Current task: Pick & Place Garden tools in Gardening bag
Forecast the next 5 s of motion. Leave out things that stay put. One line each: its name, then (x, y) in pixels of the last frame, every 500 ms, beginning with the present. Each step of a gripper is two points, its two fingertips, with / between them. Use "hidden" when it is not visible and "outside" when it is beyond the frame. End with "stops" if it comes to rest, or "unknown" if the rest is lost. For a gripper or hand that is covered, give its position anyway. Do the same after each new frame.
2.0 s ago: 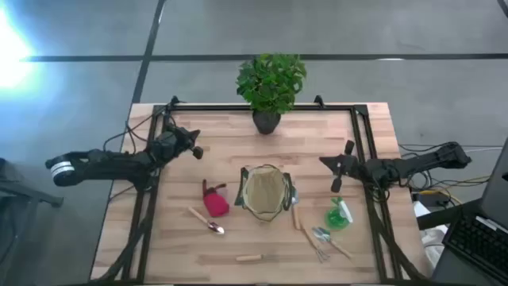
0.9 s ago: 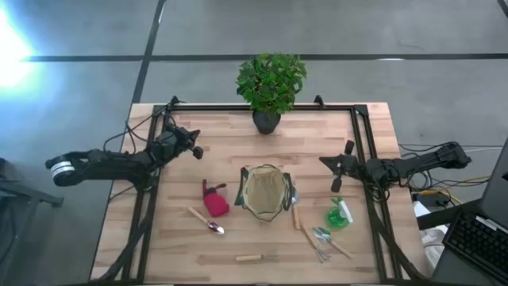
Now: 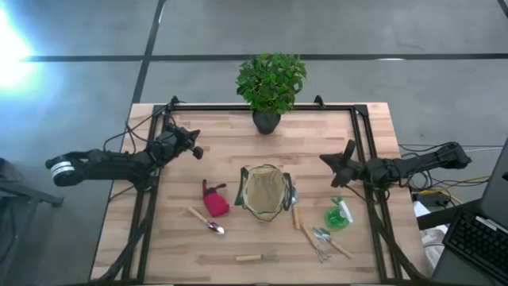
robot's left gripper: (200, 132)/(200, 132) (200, 132)/(200, 132) (200, 132)/(200, 132) (209, 139)/(209, 139) (212, 151)/(212, 151) (190, 169)/(190, 169) (178, 181)/(178, 181) (197, 159)/(197, 160) (197, 155)/(197, 155) (205, 159)/(205, 159) (203, 177)/(203, 178)
robot's right gripper: (319, 157)/(319, 157) (328, 145)/(328, 145) (333, 140)/(333, 140) (330, 143)/(330, 143) (323, 149)/(323, 149) (310, 155)/(310, 155) (314, 170)/(314, 170) (331, 170)/(331, 170) (342, 174)/(342, 174) stops

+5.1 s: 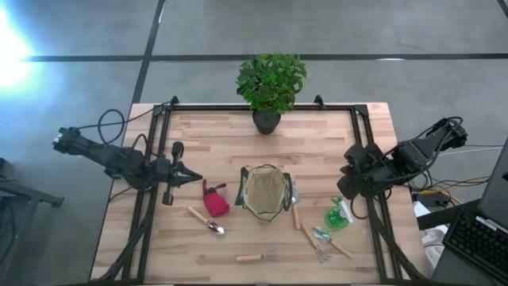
robot's left gripper: (204, 177)/(204, 178) (205, 171)/(204, 174) (205, 164)/(205, 174) (209, 170)/(209, 170) (214, 173)/(214, 174) (216, 170)/(216, 171) stops
robot's right gripper: (341, 170)/(341, 170) (340, 170)/(340, 170) (340, 170)/(340, 170) (343, 176)/(343, 176) (344, 182)/(344, 182) (343, 196)/(348, 192) (339, 201)/(346, 195) (340, 207)/(346, 202) (342, 208)/(347, 203) (343, 209)/(346, 206) (343, 209)/(345, 207)

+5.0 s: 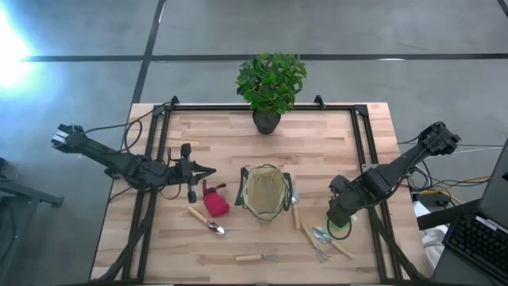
green spray bottle: (339, 216) (337, 213) (331, 200) (320, 184) (310, 176) (303, 174) (294, 172) (284, 172) (273, 176) (267, 175) (263, 174)
robot's right gripper: (343, 209)/(345, 207) (341, 206)/(343, 204) (336, 194)/(337, 192) (326, 180)/(327, 178) (322, 171)/(322, 169) (318, 170)/(319, 167) (309, 168)/(309, 166) (298, 169)/(298, 166) (284, 172)/(283, 169) (275, 177)/(275, 174) (273, 172)/(274, 169)

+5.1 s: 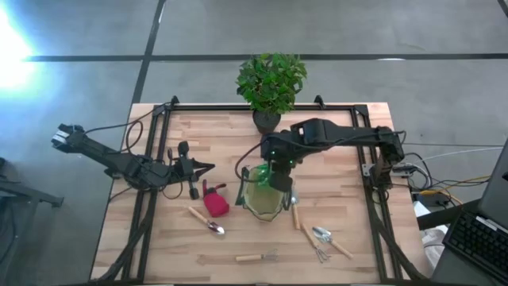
canvas gardening bag: (264, 192) (265, 192) (265, 189) (265, 188) (265, 184) stops
robot's right gripper: (274, 170)/(275, 168) (275, 172)/(276, 169) (273, 167)/(273, 165) (271, 168)/(272, 166) (272, 168)/(273, 166) (270, 170)/(271, 168) (266, 169)/(266, 167) (268, 169)/(269, 167) (269, 171)/(269, 166) (269, 170)/(269, 165) (270, 162)/(271, 157)

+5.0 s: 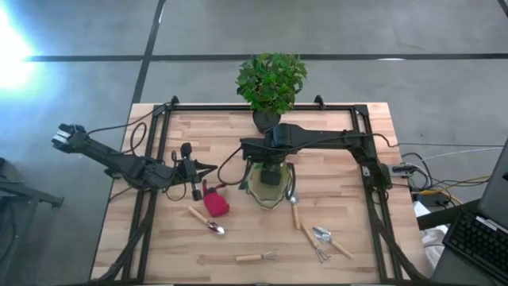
robot's left gripper: (217, 166)/(218, 167) (217, 166)/(217, 167) (217, 167)/(217, 168) (215, 167)/(216, 170) (209, 184)/(211, 190) (200, 181)/(205, 184) (199, 185)/(204, 189) (200, 183)/(206, 187) (203, 186)/(208, 189) (209, 191)/(214, 195) (212, 193)/(213, 193)
robot's right gripper: (270, 162)/(271, 157) (277, 157)/(278, 152) (293, 151)/(293, 149) (305, 163)/(305, 163) (318, 156)/(318, 156) stops

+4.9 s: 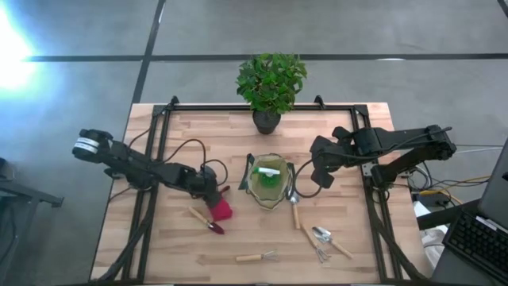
red and black gardening glove: (219, 204) (220, 205) (221, 206) (225, 192) (228, 178) (227, 183) (227, 189) (233, 190) (242, 190) (254, 190) (261, 188)
robot's left gripper: (212, 192)/(213, 193) (214, 193)/(214, 193) (219, 188)/(219, 188) (219, 175)/(219, 175) (222, 171)/(222, 171) (221, 173)/(221, 173) (221, 180)/(221, 180) (226, 179)/(226, 179) (235, 180)/(235, 180) (252, 181)/(252, 181) (258, 173)/(258, 173)

